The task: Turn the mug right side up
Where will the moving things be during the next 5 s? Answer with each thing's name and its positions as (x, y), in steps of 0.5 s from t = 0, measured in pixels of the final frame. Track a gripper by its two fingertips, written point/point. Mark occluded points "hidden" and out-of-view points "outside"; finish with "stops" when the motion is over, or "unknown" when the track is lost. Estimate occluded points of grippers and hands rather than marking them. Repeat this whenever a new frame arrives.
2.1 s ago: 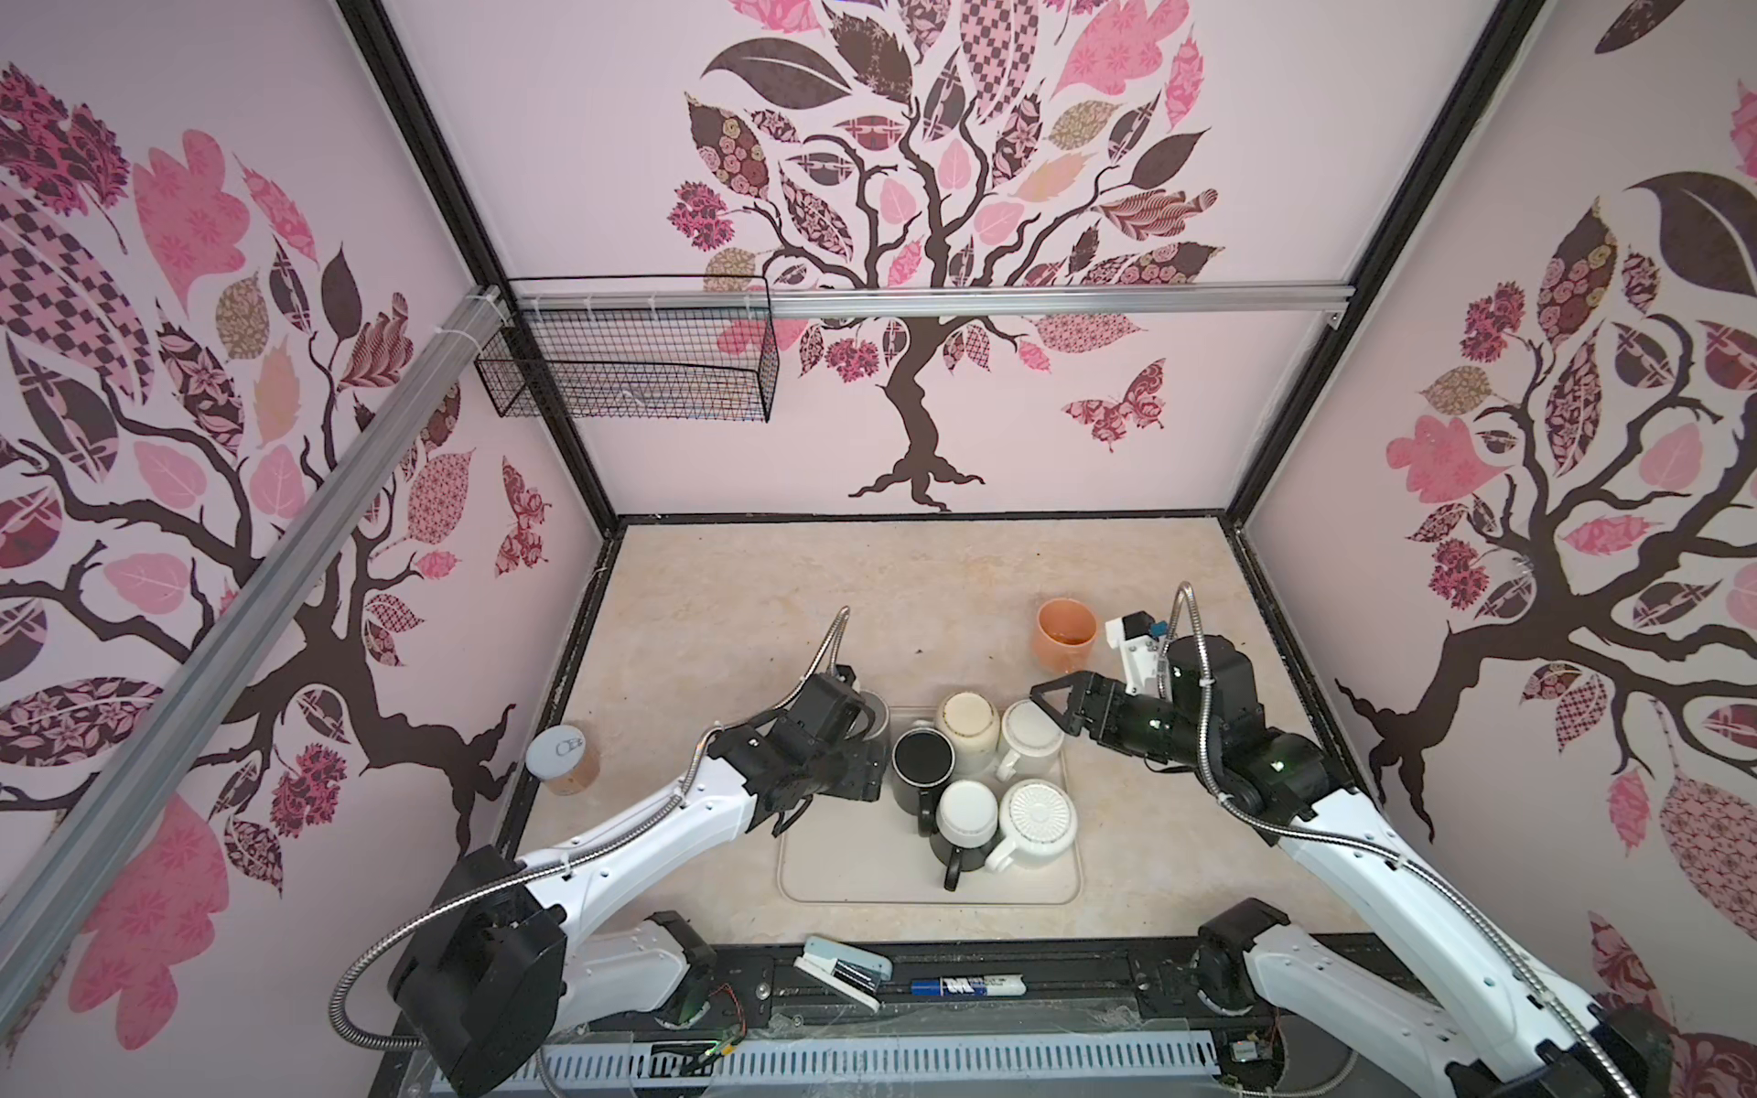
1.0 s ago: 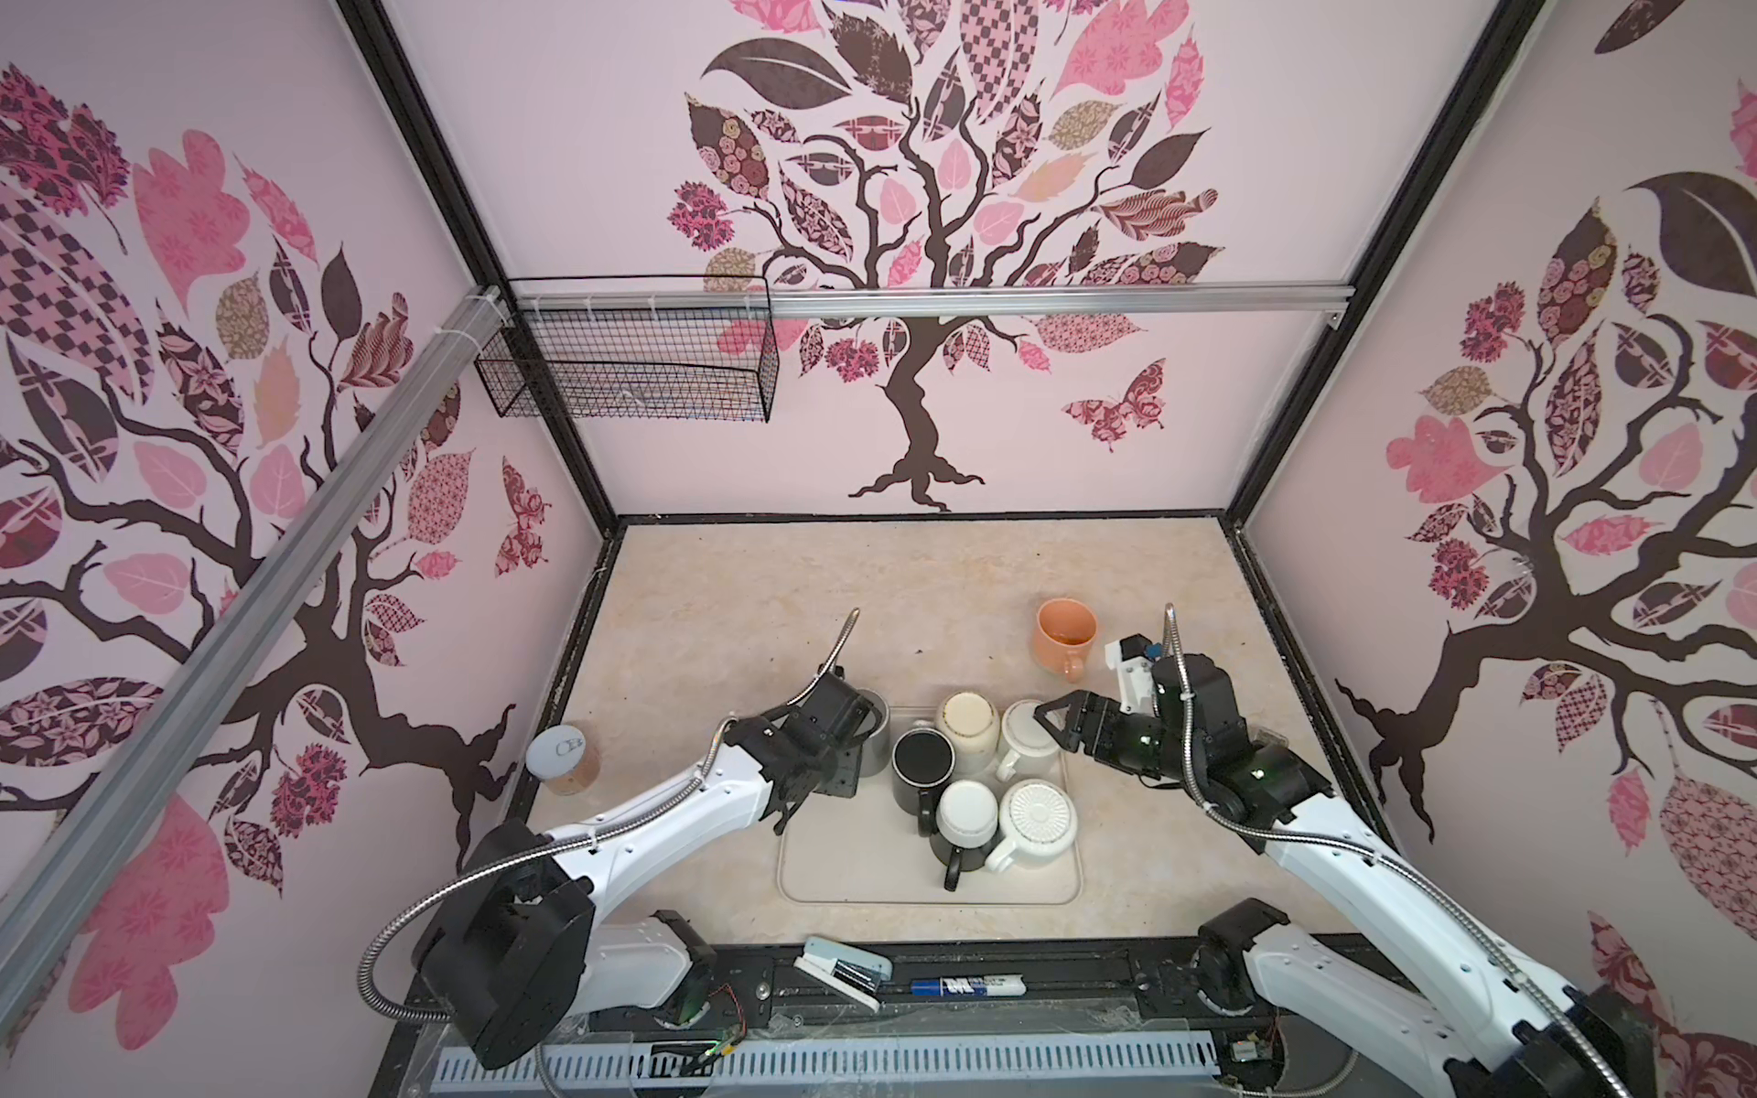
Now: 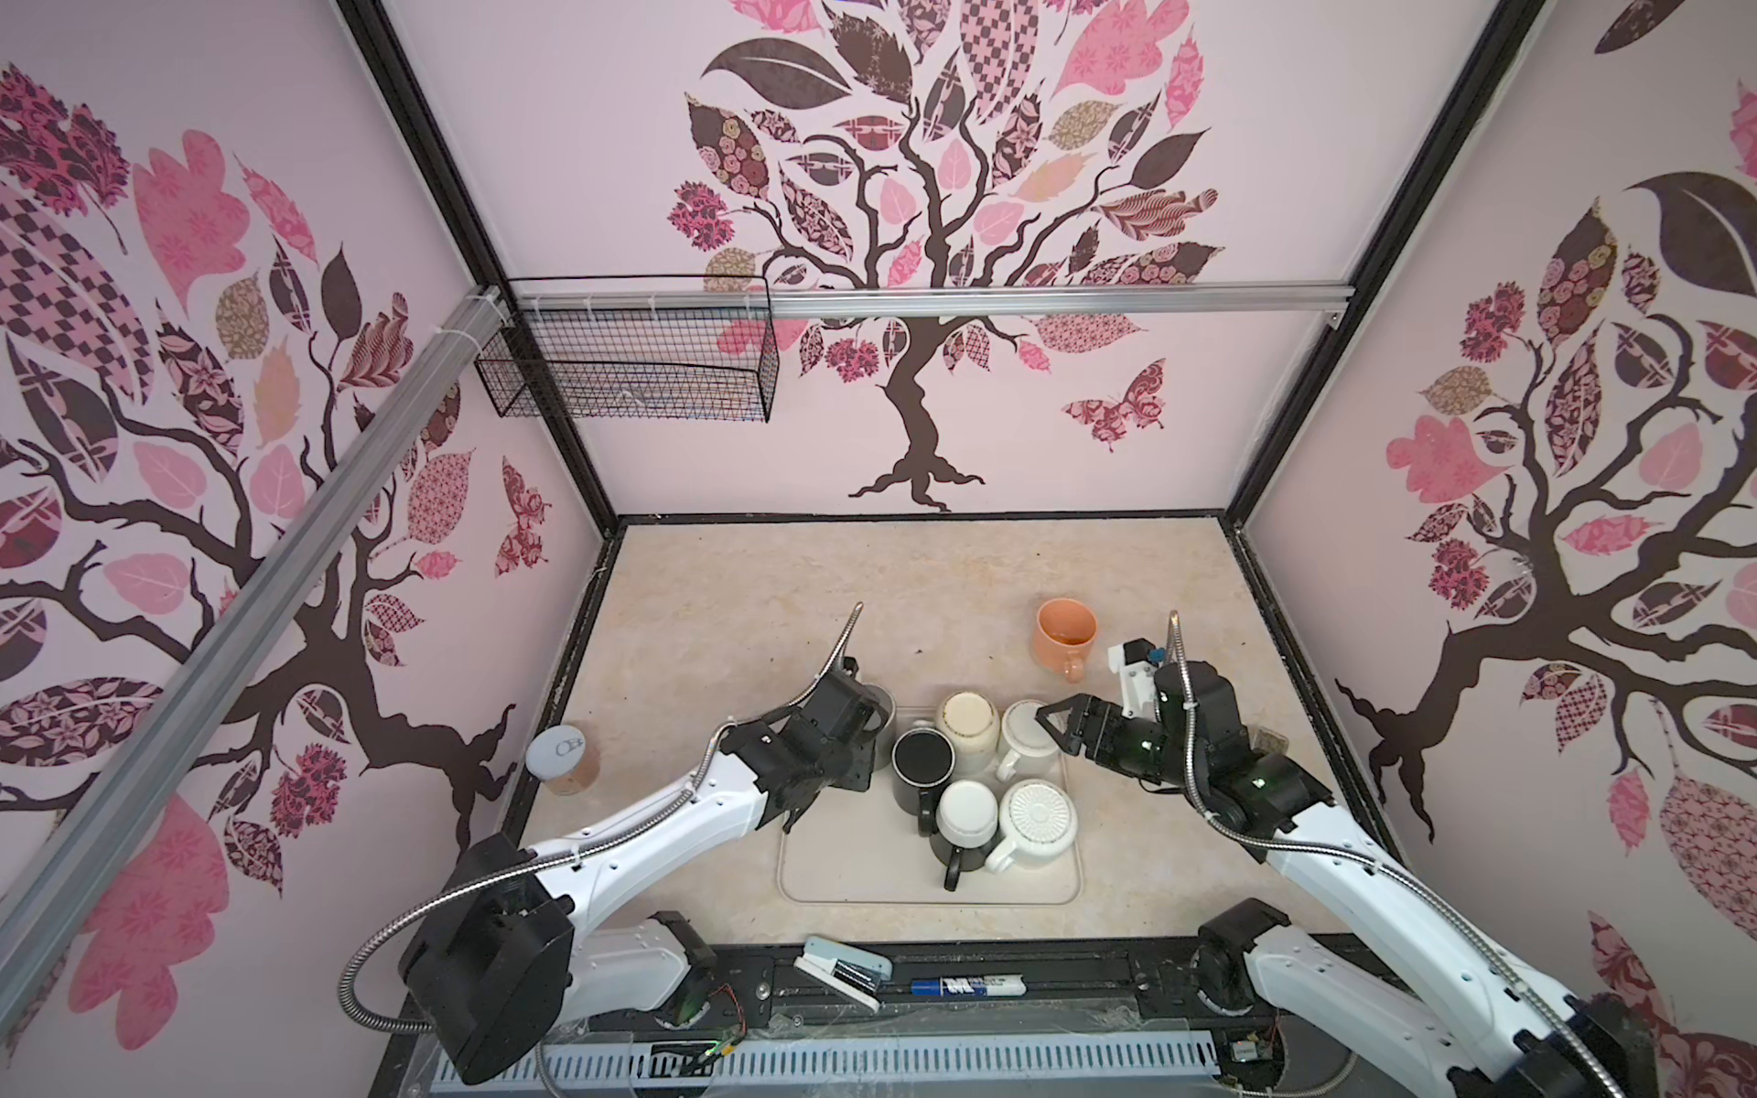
gray mug: (865, 730) (865, 730) (865, 730) (865, 730) (858, 698) (850, 658) (854, 635) (862, 629) (870, 621) (864, 609) (858, 608)
left gripper: (851, 752)/(870, 766) (854, 752)/(870, 763) (856, 752)/(870, 763) (859, 752)/(873, 763) (851, 725)/(863, 736) (840, 691)/(851, 702) (843, 668)/(854, 679) (857, 663)/(868, 674) (864, 658)/(875, 669) (856, 650)/(867, 662) (851, 648)/(862, 663)
right gripper: (1038, 711)/(1043, 727) (1038, 716)/(1043, 733) (1038, 716)/(1043, 733) (1040, 719)/(1046, 735) (1016, 718)/(1023, 735) (986, 717)/(994, 733) (947, 702)/(951, 719) (911, 682)/(904, 702) (886, 687)/(875, 710) (878, 655)/(873, 682) (872, 651)/(870, 672)

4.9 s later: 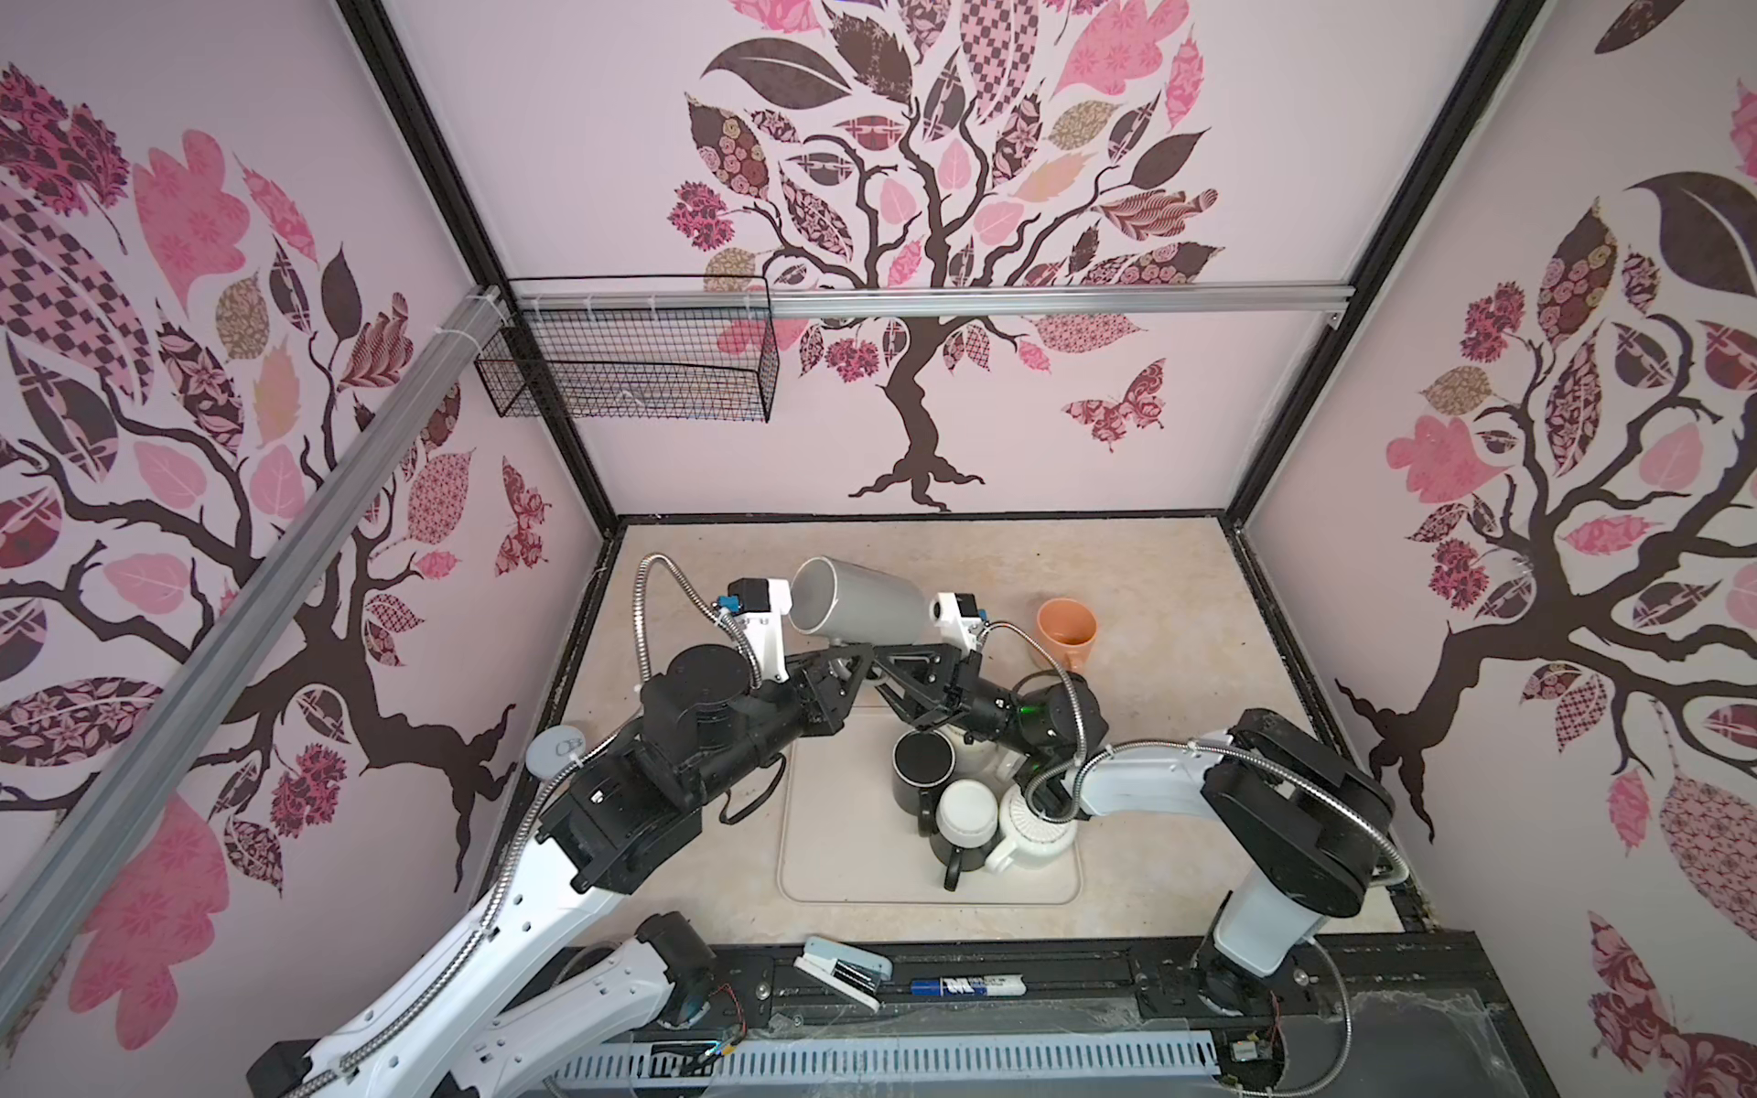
gray mug: (859, 607) (850, 614) (873, 613) (903, 615) (941, 568) (963, 572) (982, 594) (1001, 616) stops
left gripper: (851, 648)/(862, 662) (849, 652)/(862, 671) (820, 670)/(828, 684) (785, 689)/(791, 708) (798, 699)/(803, 715) (814, 709)/(817, 726) (825, 719)/(829, 735) (835, 728)/(841, 745) (837, 733)/(843, 749) (835, 736)/(840, 753) (822, 740)/(828, 756)
right gripper: (873, 651)/(870, 673) (869, 651)/(866, 666) (886, 639)/(883, 653) (914, 629)/(912, 642) (944, 578)/(943, 591) (960, 581)/(961, 594) (979, 605)/(982, 619) (998, 629)/(1003, 643) (1001, 633)/(1007, 648) (1000, 626)/(1007, 644) (1002, 606)/(1005, 629)

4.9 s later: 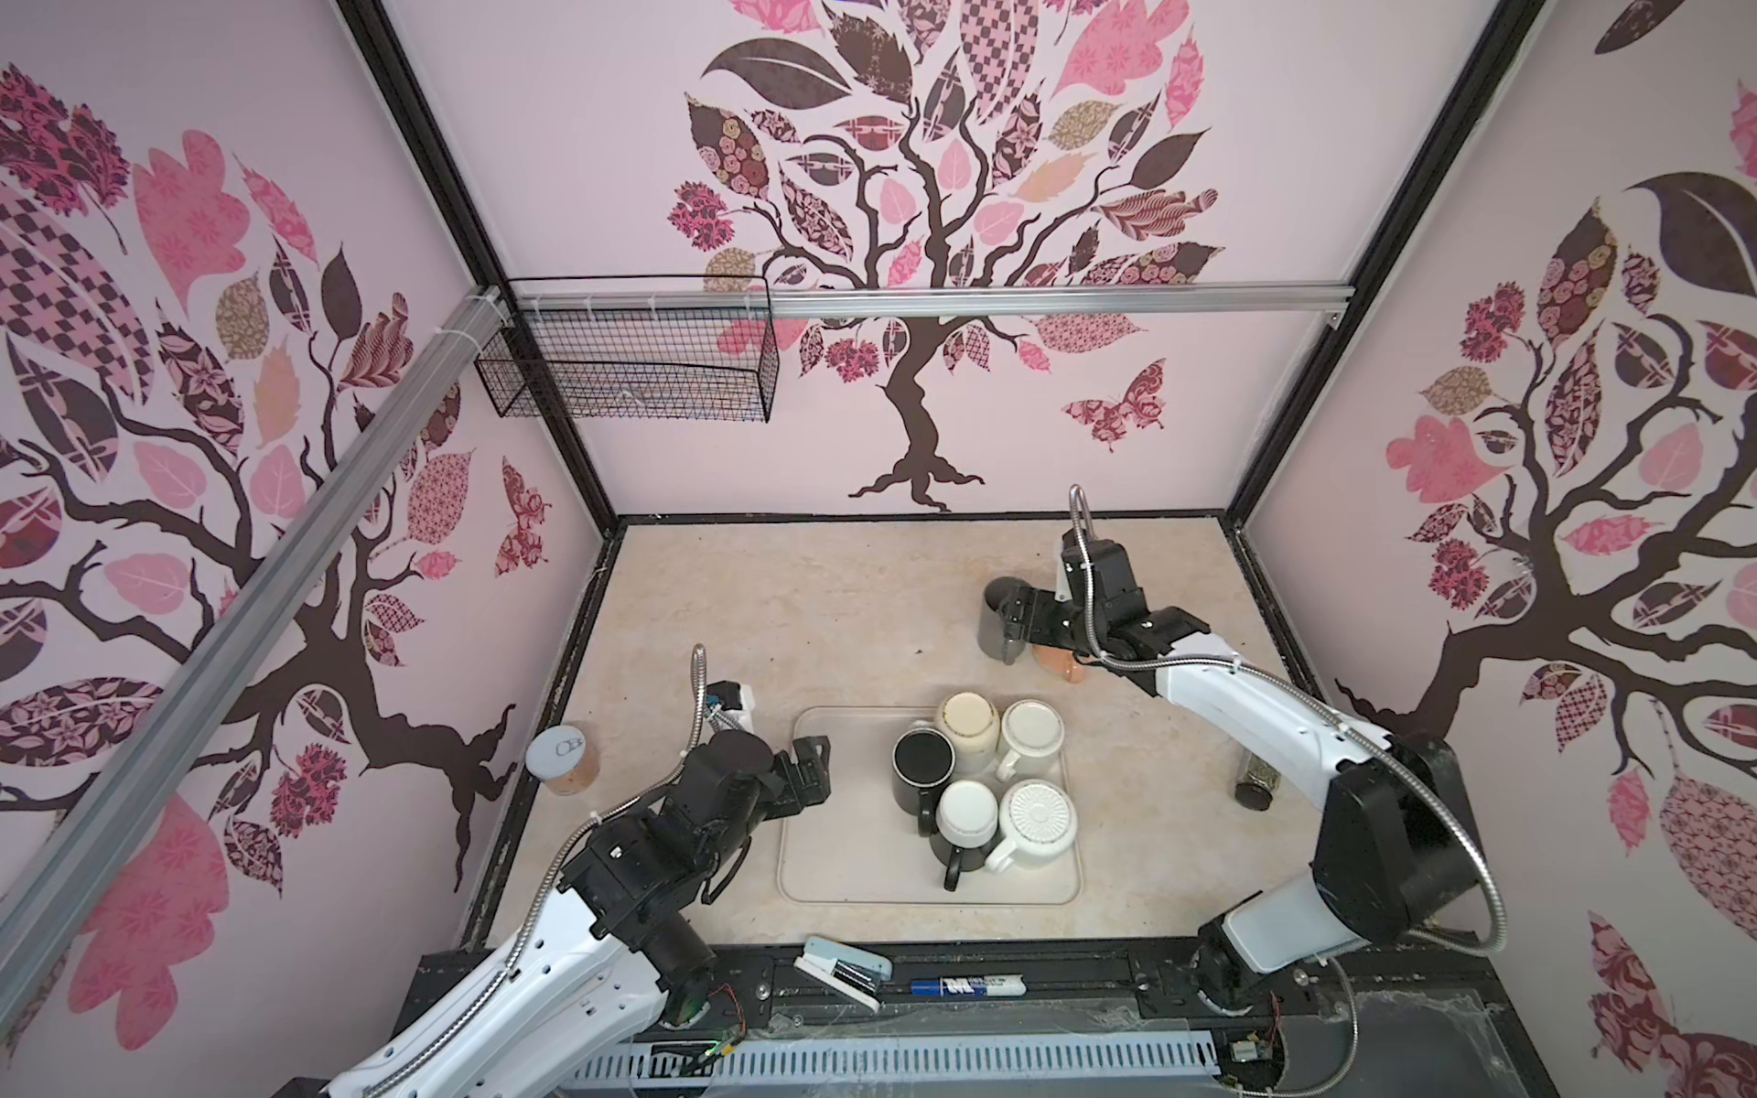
left gripper: (824, 738)/(829, 755) (816, 746)/(821, 763) (811, 749)/(818, 766) (856, 775)/(859, 796) (891, 791)/(895, 818) (910, 796)/(921, 820) (925, 799)/(941, 820) (923, 799)/(939, 817) (921, 799)/(937, 814) (920, 797)/(935, 810) (916, 788)/(930, 799)
right gripper: (1002, 607)/(1005, 629) (1004, 605)/(1007, 629) (998, 621)/(1001, 645) (997, 673)/(1003, 692) (1011, 686)/(1017, 705) (1015, 698)/(1021, 716) (1019, 708)/(1024, 725) stops

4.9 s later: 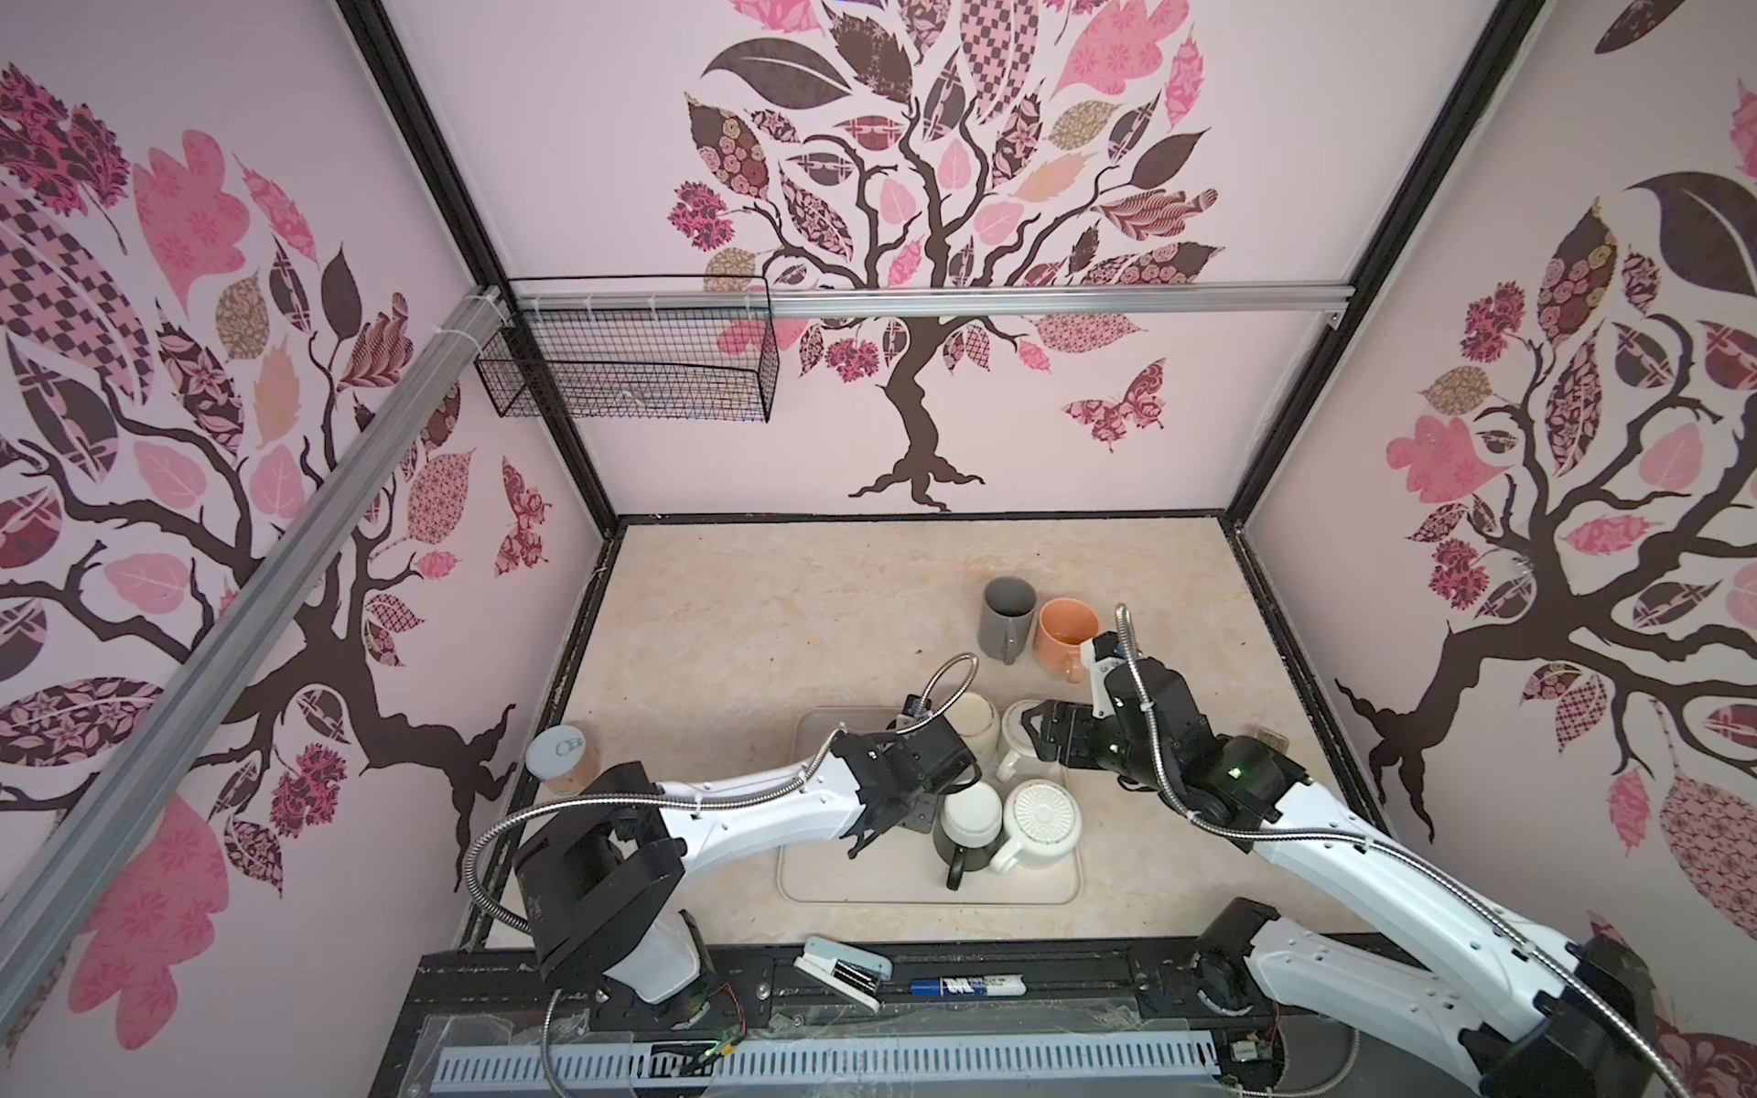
black mug: (920, 760) (900, 732) (880, 703) (832, 647) (848, 631) (857, 629) (865, 612) (810, 586) (777, 571) (785, 573) (809, 572)
left gripper: (920, 793)/(933, 804) (902, 767)/(916, 778) (885, 741)/(898, 752) (837, 687)/(851, 696) (848, 675)/(862, 684) (854, 673)/(865, 681) (862, 656)/(873, 664) (816, 629)/(827, 640) (789, 612)/(800, 626) (799, 612)/(810, 626) (819, 610)/(830, 624)
right gripper: (1021, 714)/(1027, 730) (1003, 719)/(1008, 735) (984, 724)/(989, 740) (919, 725)/(924, 741) (870, 700)/(870, 722) (870, 684)/(868, 708) (870, 664)/(868, 689) (858, 654)/(847, 674) (847, 637)/(828, 653) (874, 623)/(855, 642) (908, 622)/(885, 642)

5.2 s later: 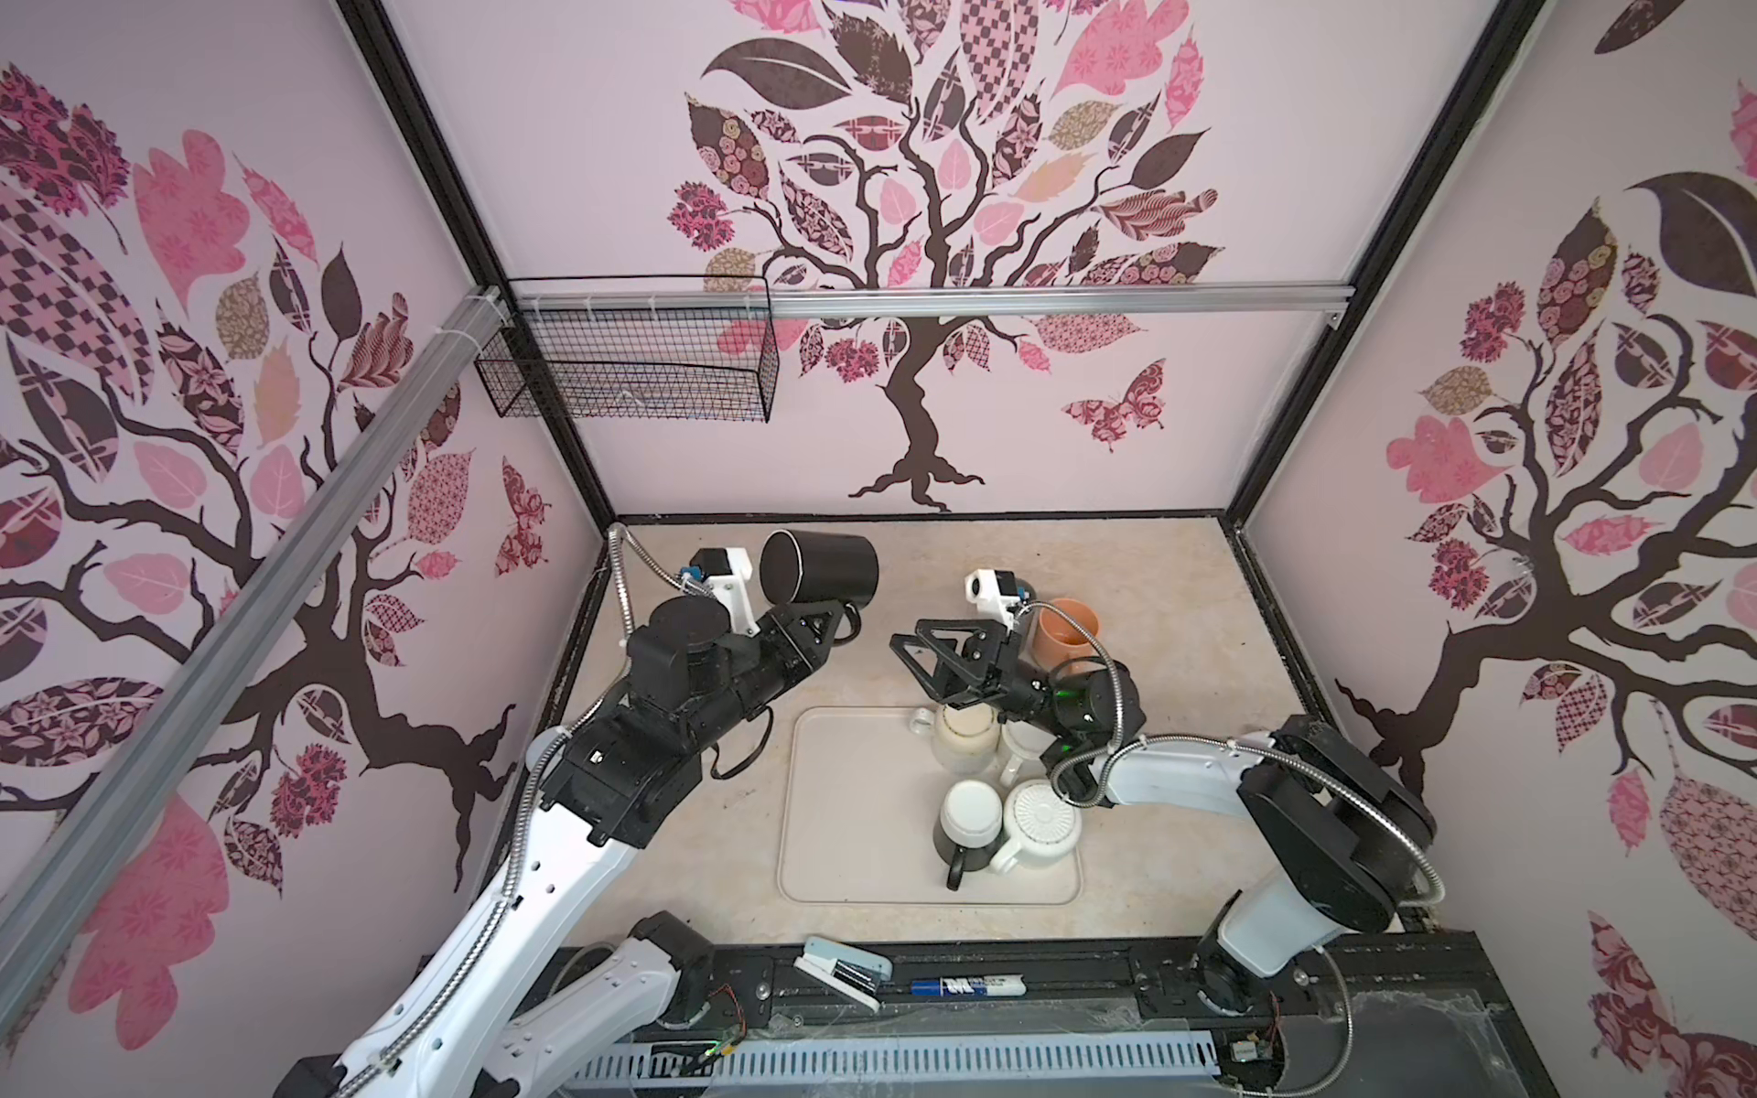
black mug: (821, 571) (839, 572) (857, 574) (852, 575) (848, 576) (843, 582) (832, 582) (837, 574) (840, 568) (843, 576) (865, 582)
right gripper: (917, 623)/(889, 642) (898, 620)/(876, 642) (878, 618)/(862, 642) (871, 616)/(859, 639) (865, 615)/(857, 637) (859, 618)/(854, 640) (862, 615)/(857, 637) (865, 609)/(859, 631) (859, 604)/(854, 620) (870, 615)/(868, 629) (876, 615)/(873, 626)

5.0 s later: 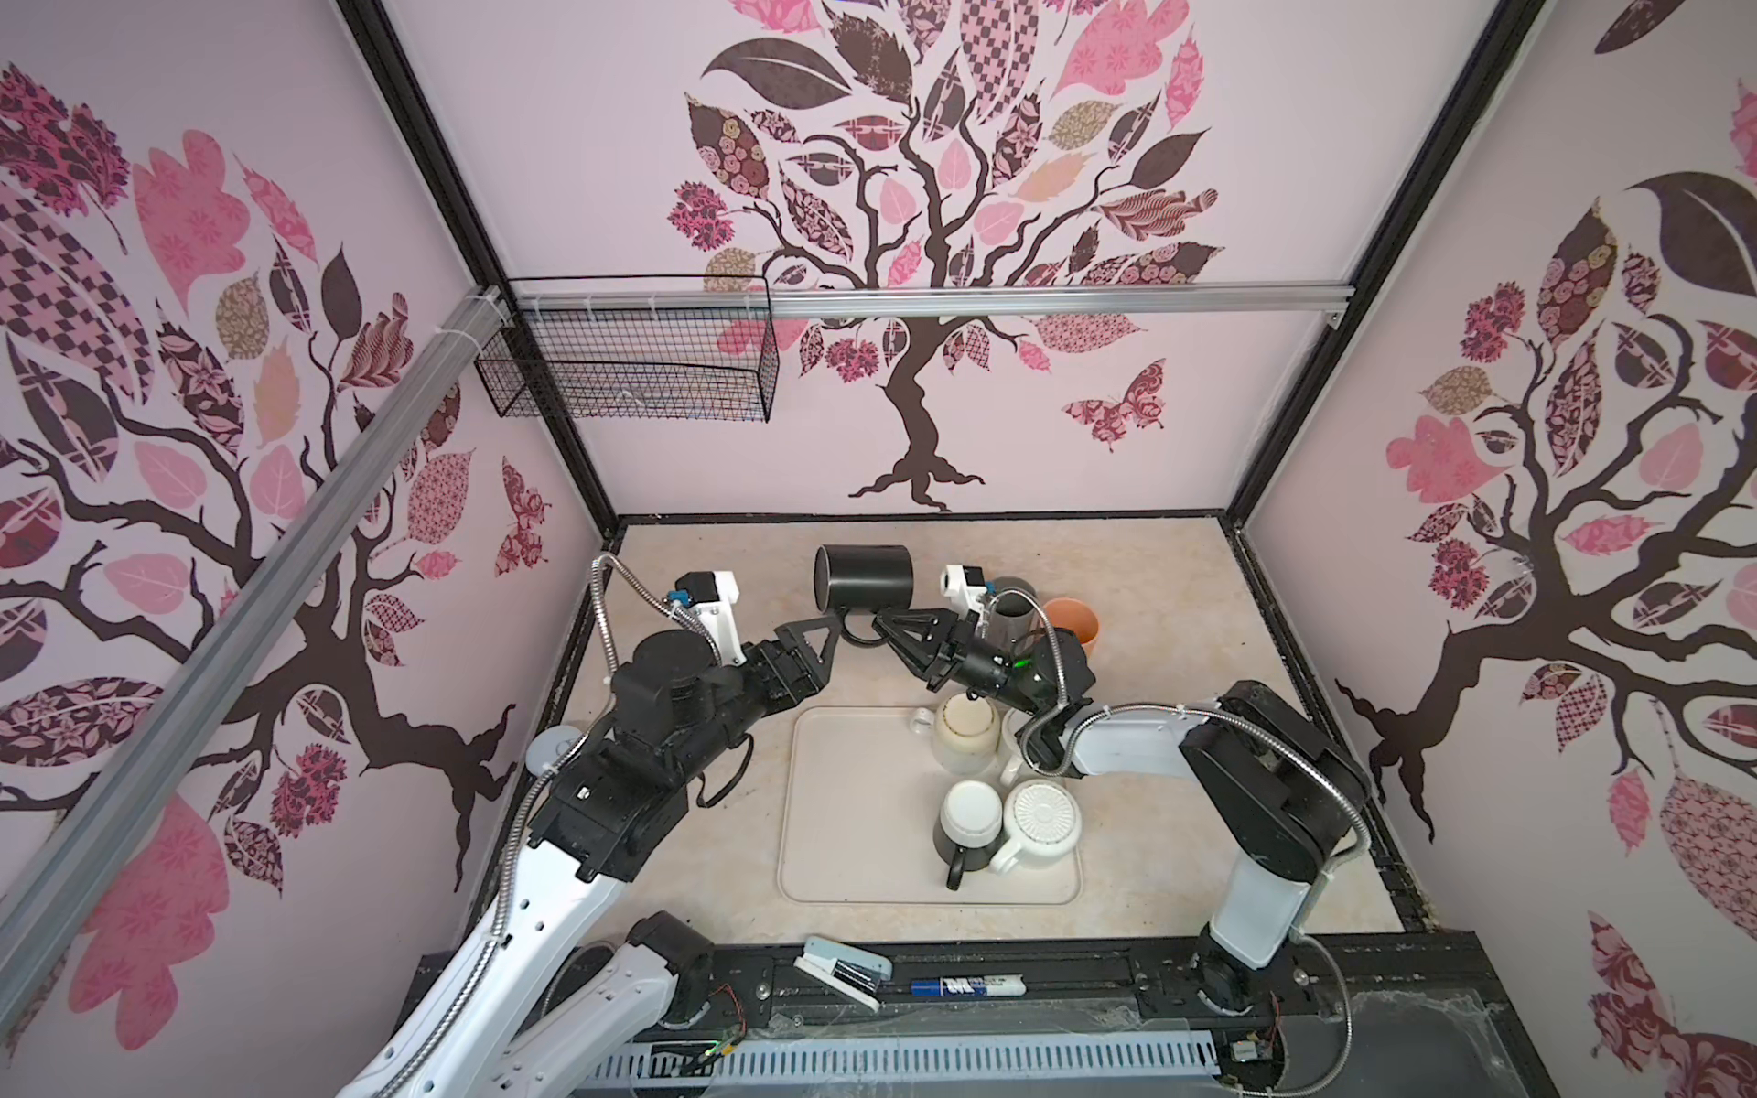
black mug: (865, 582) (878, 587) (890, 593) (903, 598) (919, 607) (935, 616) (947, 623) stops
left gripper: (829, 618)/(837, 637) (823, 636)/(830, 654) (816, 654)/(823, 672) (810, 673)/(815, 689) (816, 682)/(820, 700) (822, 692)/(825, 711) (831, 709)/(834, 729) (856, 757)/(859, 778) (881, 804)/(884, 826) (921, 829)/(933, 851) (961, 854)/(983, 876)
right gripper: (876, 615)/(873, 626) (885, 619)/(882, 631) (894, 624)/(891, 637) (903, 629)/(900, 642) (920, 634)/(921, 647) (937, 640)/(942, 652) (955, 648)/(963, 660) (978, 660)/(985, 677) (1002, 673)/(1007, 694) (1023, 696)/(1028, 718) (1043, 719)/(1049, 741)

